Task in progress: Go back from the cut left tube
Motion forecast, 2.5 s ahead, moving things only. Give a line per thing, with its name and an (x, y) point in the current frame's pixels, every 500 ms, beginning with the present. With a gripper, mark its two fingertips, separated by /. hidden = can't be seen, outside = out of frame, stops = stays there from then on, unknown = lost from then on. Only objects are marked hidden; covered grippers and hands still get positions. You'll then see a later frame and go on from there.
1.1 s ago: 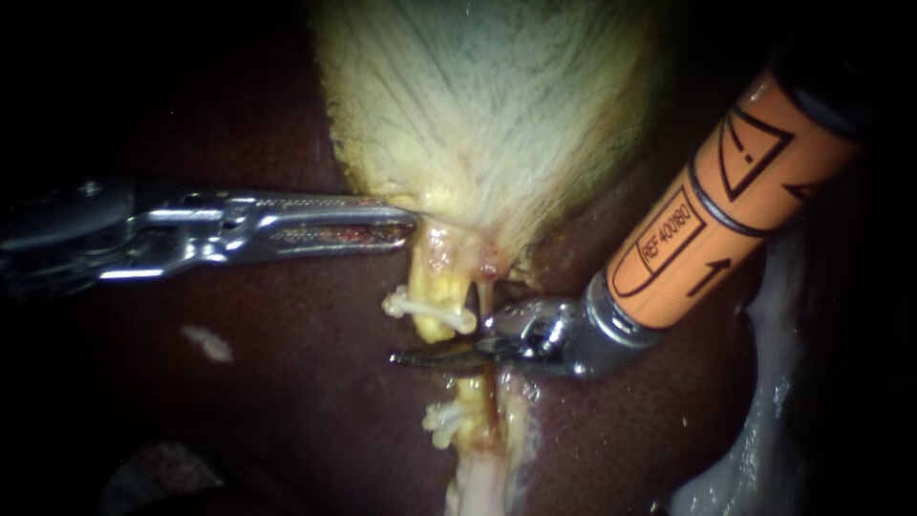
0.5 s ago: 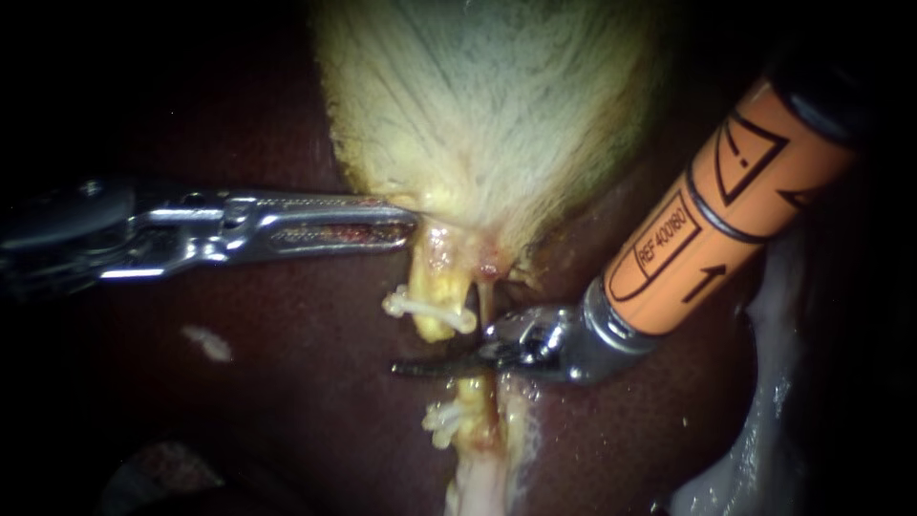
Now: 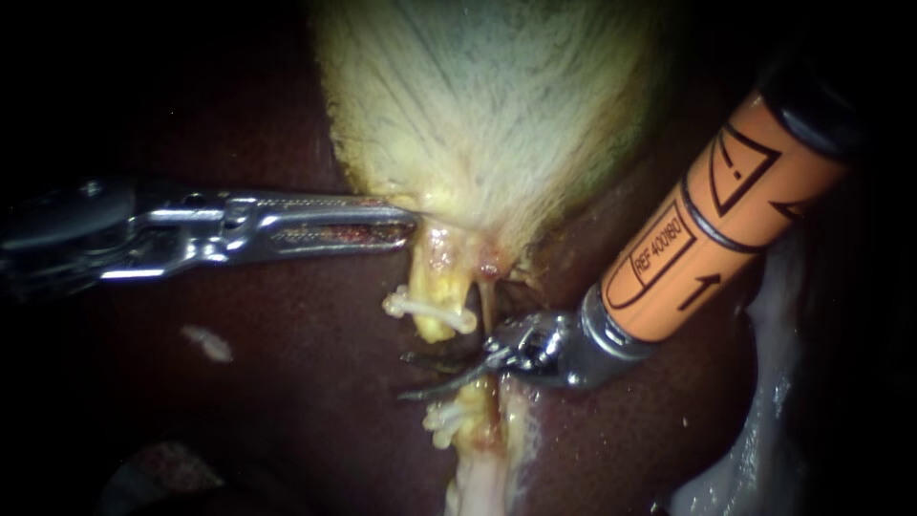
yellow duct stub with clip: (438, 290) (435, 291) (434, 291) (438, 295) (461, 313) (480, 320)
left gripper: (417, 216)/(413, 241) (412, 218)/(408, 242) (410, 219)/(405, 242) (417, 225)/(412, 247) (451, 251)/(445, 272) (479, 267)/(473, 290)
right scissors gripper: (401, 355)/(398, 396) (450, 406)/(465, 464) (535, 349)/(554, 418) (563, 283)/(581, 364) stops

